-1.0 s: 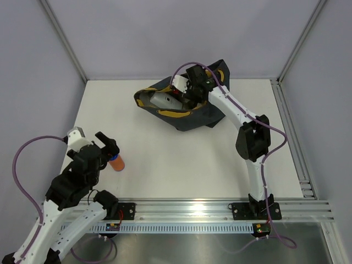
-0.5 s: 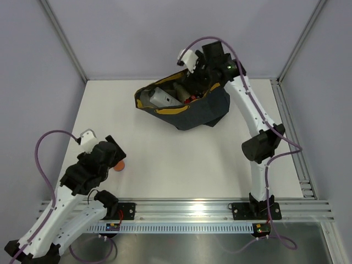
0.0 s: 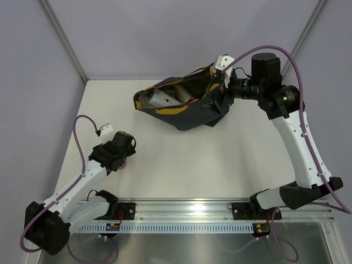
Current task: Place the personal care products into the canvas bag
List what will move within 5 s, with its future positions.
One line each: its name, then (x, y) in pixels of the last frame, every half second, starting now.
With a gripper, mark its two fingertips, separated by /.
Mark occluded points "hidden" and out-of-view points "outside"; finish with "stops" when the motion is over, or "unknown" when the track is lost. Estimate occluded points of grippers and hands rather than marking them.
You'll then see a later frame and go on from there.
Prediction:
orange bottle with blue cap: (120, 162) (121, 158) hidden (127, 145) (145, 121) (169, 83) (185, 92) hidden hidden hidden hidden
robot's left gripper: (109, 158)/(127, 149) (109, 151)/(125, 142) (108, 146)/(124, 139) (116, 142)/(127, 139) (132, 113)/(142, 112) (159, 70)/(168, 70) (185, 85)/(194, 86) (192, 84)/(206, 89) (186, 62)/(206, 70) (156, 82)/(177, 90) (133, 116)/(153, 124)
robot's right gripper: (203, 103)/(210, 81) (207, 120)/(214, 103) (207, 122)/(214, 104) (209, 120)/(216, 104) (215, 117)/(223, 101) (219, 118)/(228, 103) (221, 119)/(231, 106) (226, 117)/(236, 105) (225, 117)/(235, 106) (229, 112)/(242, 102) (240, 104)/(258, 99)

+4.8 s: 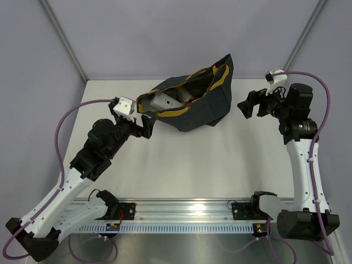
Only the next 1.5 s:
robot's left gripper: (135, 109)/(155, 117) (130, 126)/(150, 134) (126, 126)/(146, 134) (125, 127)/(146, 134)
robot's right gripper: (239, 104)/(257, 97) (250, 101)/(271, 101) (258, 101)/(279, 105) (260, 104)/(282, 109)

